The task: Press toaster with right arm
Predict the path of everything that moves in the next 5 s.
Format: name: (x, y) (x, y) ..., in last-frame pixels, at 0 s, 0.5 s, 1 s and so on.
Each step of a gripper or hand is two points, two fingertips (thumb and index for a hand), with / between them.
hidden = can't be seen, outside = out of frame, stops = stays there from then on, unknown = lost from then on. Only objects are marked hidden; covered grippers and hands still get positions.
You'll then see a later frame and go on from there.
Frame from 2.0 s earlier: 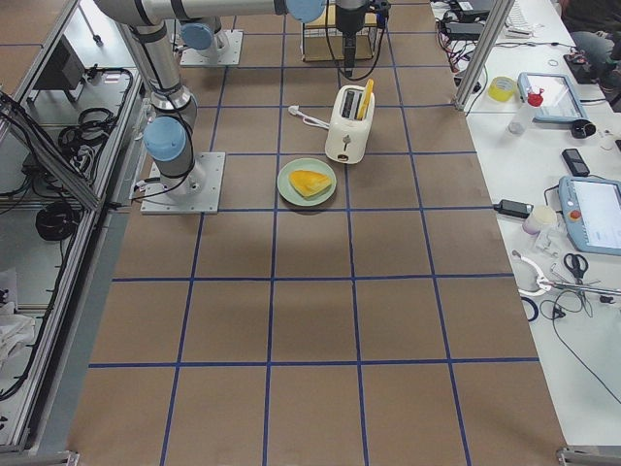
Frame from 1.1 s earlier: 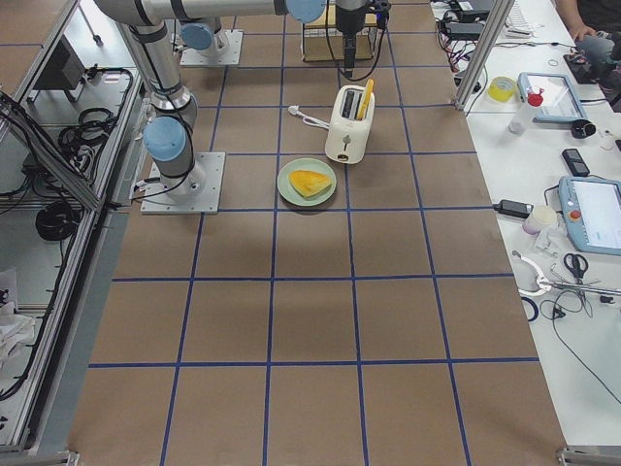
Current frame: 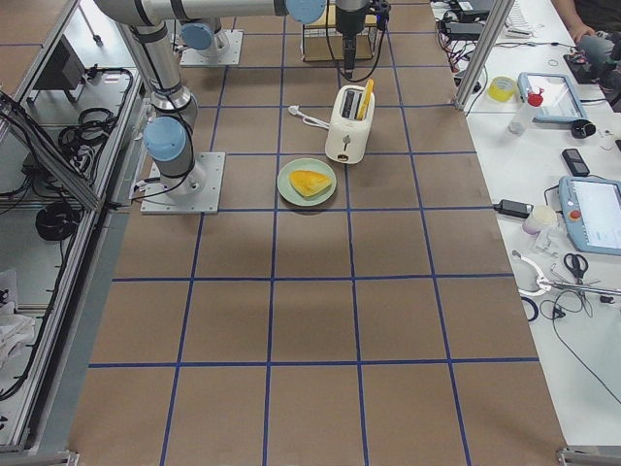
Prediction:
black robot gripper: (348, 78)/(350, 78) (349, 80)/(351, 80) (350, 81)/(352, 81) (350, 80)/(352, 80) (349, 80)/(351, 80) (350, 98)/(352, 98) (351, 116)/(353, 117) (351, 134)/(354, 135) (354, 136)/(357, 137) (355, 138)/(358, 139) (351, 140)/(354, 141)
human hand: (590, 34)/(585, 40) (591, 35)/(586, 40) (593, 34)/(589, 39) (600, 30)/(596, 36) (605, 26)/(603, 34) outside outside outside outside (593, 16)/(595, 26) (567, 16)/(568, 26)

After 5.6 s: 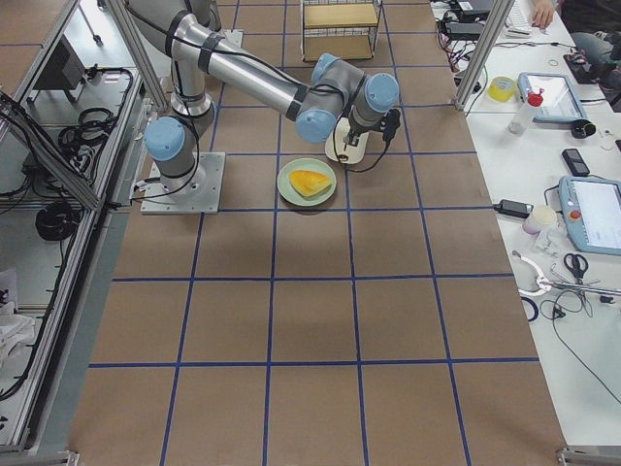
black robot gripper: (346, 144)/(349, 145) (346, 145)/(349, 146) (346, 147)/(349, 148) (345, 149)/(348, 149) (345, 150)/(348, 151) (344, 152)/(347, 153) (344, 154)/(347, 155) (344, 156)/(347, 157) (344, 157)/(346, 158) (344, 153)/(347, 154) (345, 140)/(348, 141)
human hand: (536, 16)/(536, 25) (541, 15)/(539, 24) (547, 13)/(543, 23) (552, 11)/(548, 22) (556, 10)/(555, 22) (560, 10)/(562, 22) (548, 10)/(551, 21) (540, 10)/(544, 20) stops

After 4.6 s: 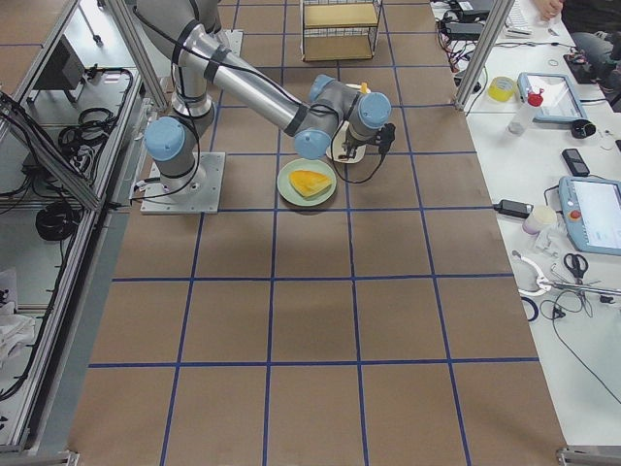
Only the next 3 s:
black robot gripper: (344, 152)/(347, 153) (345, 137)/(348, 138) (345, 121)/(348, 122) (345, 106)/(348, 106) (345, 91)/(347, 91) (345, 76)/(347, 76) (344, 67)/(346, 67)

